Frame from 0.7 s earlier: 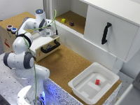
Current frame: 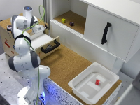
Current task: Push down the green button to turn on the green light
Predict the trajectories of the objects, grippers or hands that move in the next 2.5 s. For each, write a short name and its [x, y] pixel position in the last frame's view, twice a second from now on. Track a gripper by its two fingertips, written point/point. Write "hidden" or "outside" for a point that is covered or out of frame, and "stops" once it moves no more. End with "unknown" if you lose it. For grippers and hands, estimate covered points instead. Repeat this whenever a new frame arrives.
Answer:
gripper: [33, 30]/[25, 33] [26, 28]/[20, 32] [23, 27]/[19, 29] [20, 28]/[20, 28] [20, 29]/[20, 29] [19, 29]/[19, 29]

